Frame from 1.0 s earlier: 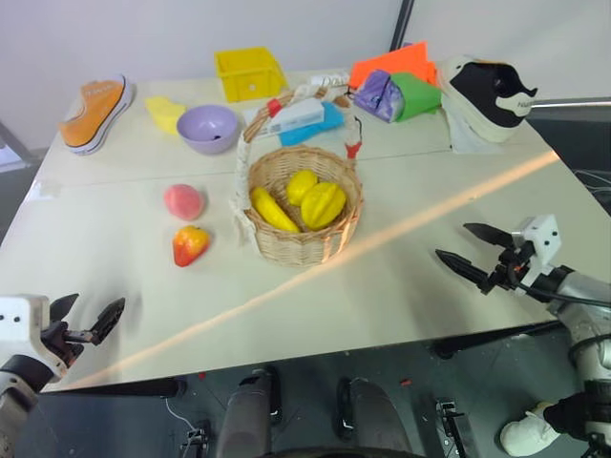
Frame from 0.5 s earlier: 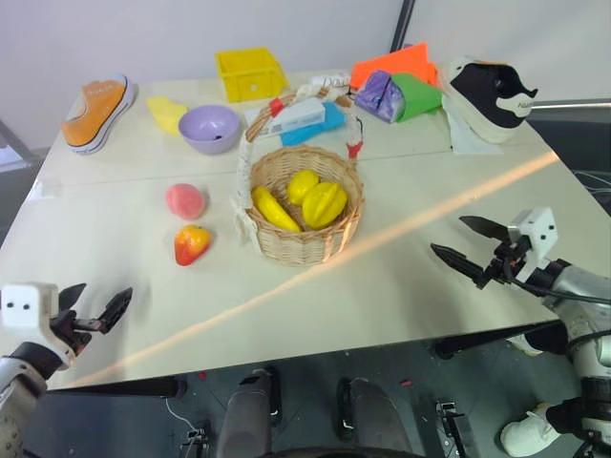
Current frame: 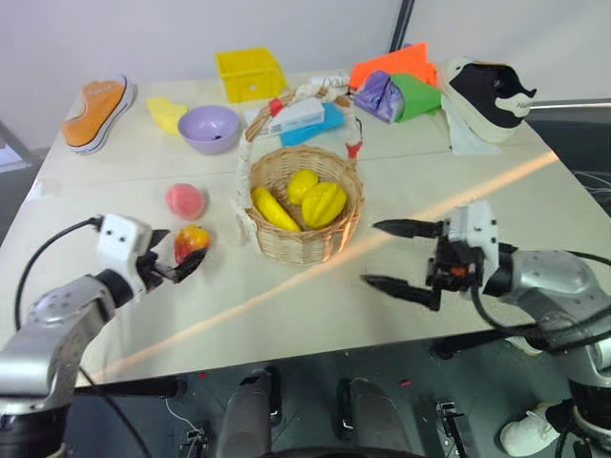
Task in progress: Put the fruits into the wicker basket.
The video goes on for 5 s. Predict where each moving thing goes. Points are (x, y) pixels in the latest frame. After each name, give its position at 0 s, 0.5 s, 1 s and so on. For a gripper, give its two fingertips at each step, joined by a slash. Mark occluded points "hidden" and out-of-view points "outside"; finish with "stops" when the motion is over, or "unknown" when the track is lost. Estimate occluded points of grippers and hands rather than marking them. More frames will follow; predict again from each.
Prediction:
red-yellow mango: (191, 244) (189, 244) (192, 241) (260, 228) (314, 218) (325, 221) (324, 221) (326, 221) (325, 220) (322, 221) (319, 221)
pink peach: (184, 201) (184, 201) (185, 201) (188, 200) (191, 199) (198, 198) (213, 203) (231, 210) (278, 204) (284, 198) (289, 191)
wicker basket: (301, 189) (301, 189) (301, 189) (304, 189) (305, 189) (314, 189) (314, 189) (314, 189) (314, 189) (310, 189) (306, 189)
yellow banana: (273, 211) (273, 211) (274, 211) (276, 210) (278, 209) (285, 209) (286, 209) (287, 208) (285, 209) (281, 209) (277, 208)
left gripper: (171, 230)/(207, 248) (173, 232)/(206, 247) (179, 230)/(211, 245) (246, 200)/(278, 226) (279, 174)/(310, 207) (158, 168)/(200, 179) (186, 178)/(222, 193) (210, 189)/(242, 213) (263, 189)/(288, 220) (243, 191)/(272, 223) (224, 192)/(255, 226)
right gripper: (372, 225)/(360, 277) (351, 240)/(341, 295) (339, 246)/(329, 303) (343, 238)/(330, 293) (354, 228)/(337, 279) (350, 221)/(334, 274) (358, 219)/(341, 270) (371, 218)/(353, 266) (386, 217)/(368, 260) (379, 190)/(359, 223) (372, 164)/(349, 186)

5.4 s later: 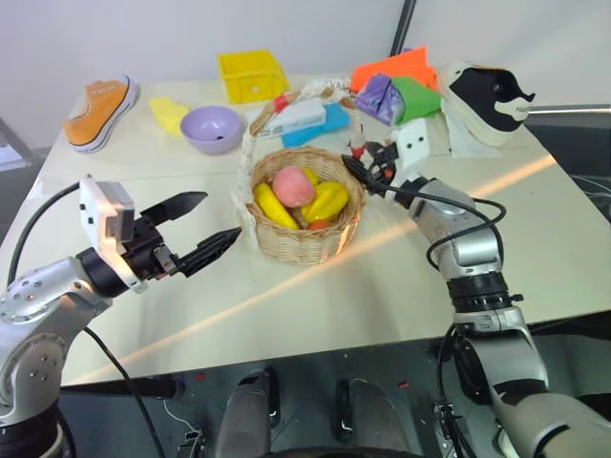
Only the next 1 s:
red-yellow mango: (317, 221) (415, 197) (489, 190)
pink peach: (294, 186) (403, 167) (486, 162)
wicker basket: (303, 189) (414, 164) (498, 158)
yellow banana: (274, 208) (379, 176) (458, 162)
yellow lemon: (304, 185) (416, 172) (499, 170)
yellow starfruit: (326, 201) (429, 191) (508, 191)
left gripper: (208, 194)/(242, 228) (250, 193)/(280, 231) (284, 197)/(311, 236)
right gripper: (367, 143)/(342, 156) (481, 145)/(469, 151) (569, 155)/(558, 160)

